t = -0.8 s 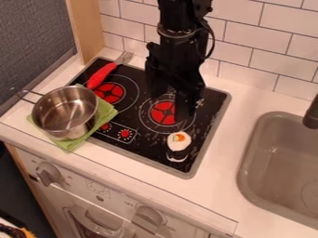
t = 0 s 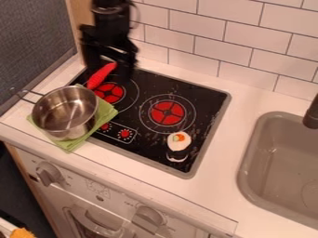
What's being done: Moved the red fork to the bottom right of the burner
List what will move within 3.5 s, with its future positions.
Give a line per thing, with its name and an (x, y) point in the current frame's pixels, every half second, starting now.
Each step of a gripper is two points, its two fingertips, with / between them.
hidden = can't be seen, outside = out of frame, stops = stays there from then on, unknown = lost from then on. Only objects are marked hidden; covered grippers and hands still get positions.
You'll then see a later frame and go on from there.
red-handled fork: (107, 72) (106, 71) (104, 71) (109, 66) (135, 61) (173, 96) (162, 129) (150, 146)
toy sushi roll: (178, 146) (178, 146) (178, 146) (178, 146) (178, 146) (178, 146) (183, 172) (193, 181)
black robot gripper: (92, 72)/(124, 82) (85, 74)/(116, 81) (79, 75)/(107, 80) (96, 71)/(113, 75) (125, 63)/(140, 69) (163, 95)/(180, 104) (153, 128)/(169, 139) (140, 146)/(156, 156)

